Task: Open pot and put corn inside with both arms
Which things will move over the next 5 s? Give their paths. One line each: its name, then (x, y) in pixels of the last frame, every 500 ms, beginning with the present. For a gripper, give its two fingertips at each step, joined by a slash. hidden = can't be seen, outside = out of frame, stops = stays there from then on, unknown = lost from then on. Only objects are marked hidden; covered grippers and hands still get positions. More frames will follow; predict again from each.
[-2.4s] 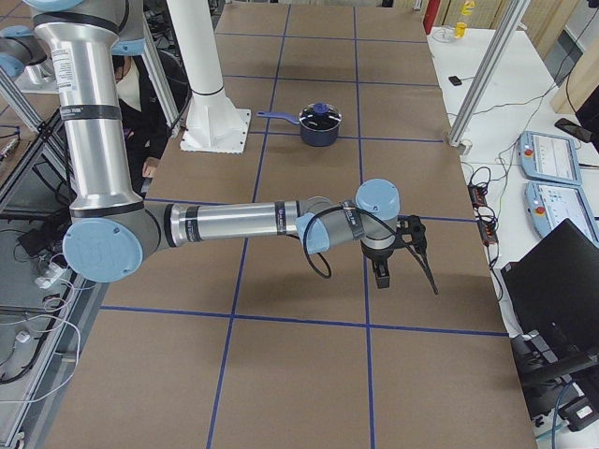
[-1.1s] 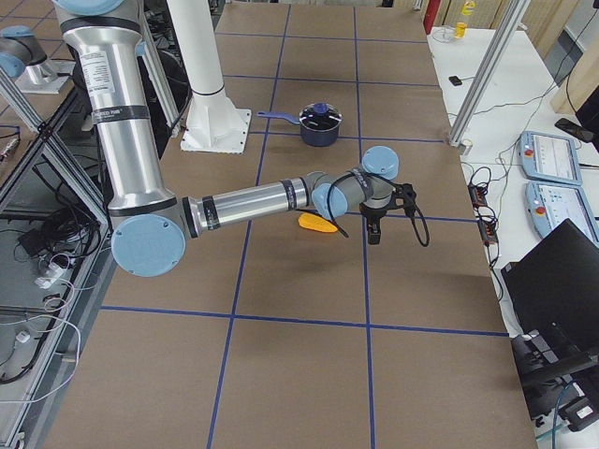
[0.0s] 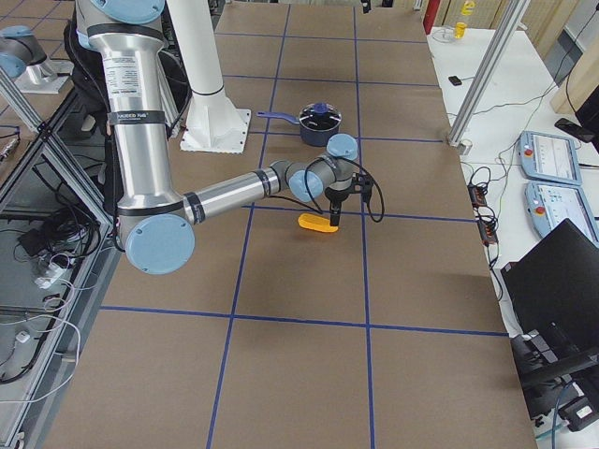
yellow corn cob: (317, 224) (317, 224) (317, 223) (317, 223) (321, 219) (329, 212) (339, 202) (353, 188) stops
robot's left gripper: (368, 8)/(365, 10) (365, 16)/(363, 19) (362, 21)/(360, 25) (362, 22)/(359, 26) (360, 25)/(358, 29) (354, 41)/(352, 47) (341, 61)/(340, 69) (332, 79)/(329, 89) (330, 92)/(327, 103) (327, 97)/(324, 109) (325, 100)/(320, 112)
robot's right gripper: (334, 203)/(333, 224) (319, 211)/(319, 231) (315, 214)/(316, 233) (315, 217)/(316, 228) (315, 217)/(316, 226) (323, 208)/(323, 217) (338, 197)/(338, 207) (352, 183)/(352, 193) stops

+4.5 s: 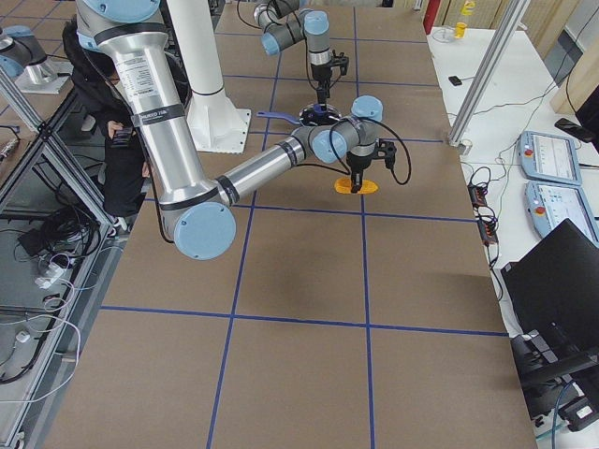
yellow corn cob: (356, 186) (356, 186) (356, 186) (356, 186) (356, 186) (358, 180) (356, 161) (351, 137) (339, 123) (328, 111) (323, 114)
glass lid with blue knob: (320, 115) (320, 115) (320, 115) (320, 115) (320, 115) (319, 103) (323, 88) (330, 74) (334, 64) (339, 55) (336, 52)
robot's left gripper: (328, 96)/(324, 108) (325, 100)/(321, 112) (323, 102)/(319, 114) (323, 104)/(319, 114) (323, 104)/(319, 113) (322, 94)/(318, 102) (326, 75)/(320, 83) (335, 63)/(328, 69) (342, 53)/(335, 59) (341, 46)/(334, 50) (338, 41)/(332, 46)
robot's right gripper: (354, 182)/(354, 191) (354, 182)/(354, 191) (354, 182)/(354, 192) (354, 182)/(354, 191) (354, 182)/(354, 191) (355, 179)/(355, 188) (358, 159)/(358, 168) (351, 132)/(349, 140) (336, 116)/(334, 124) (328, 107)/(326, 114) (323, 110)/(321, 116)

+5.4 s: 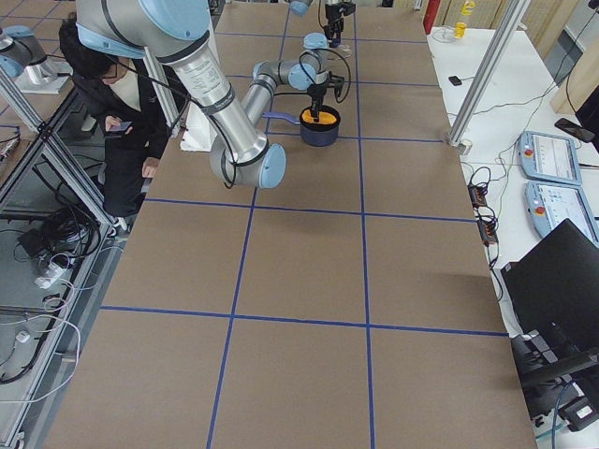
robot's right gripper: (318, 115)/(316, 121) (317, 118)/(315, 124) (327, 109)/(324, 122) (347, 99)/(344, 116) (354, 106)/(352, 123) (355, 109)/(353, 126) (355, 111)/(353, 128) (355, 111)/(353, 128) (355, 111)/(353, 129) (357, 113)/(355, 130) (369, 130)/(369, 149)

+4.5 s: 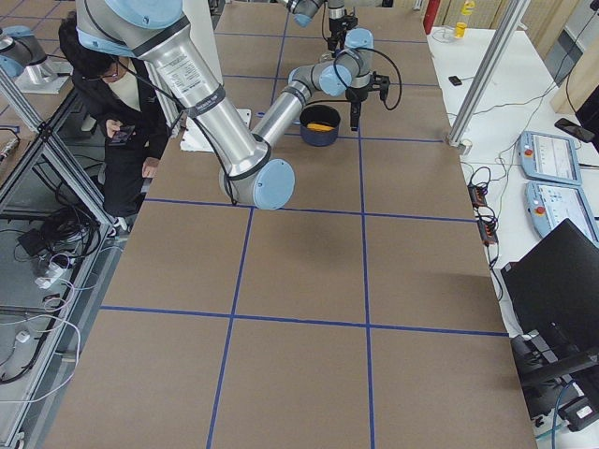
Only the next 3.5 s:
robot's left gripper: (341, 49)/(333, 55) (344, 45)/(336, 51) (356, 21)/(347, 26) outside outside outside outside outside
robot's right gripper: (356, 112)/(354, 130) (367, 127)/(368, 146) (379, 165)/(383, 187) (379, 202)/(386, 228) (375, 228)/(383, 258) (374, 229)/(381, 259) (370, 233)/(376, 264) (367, 237)/(373, 268)

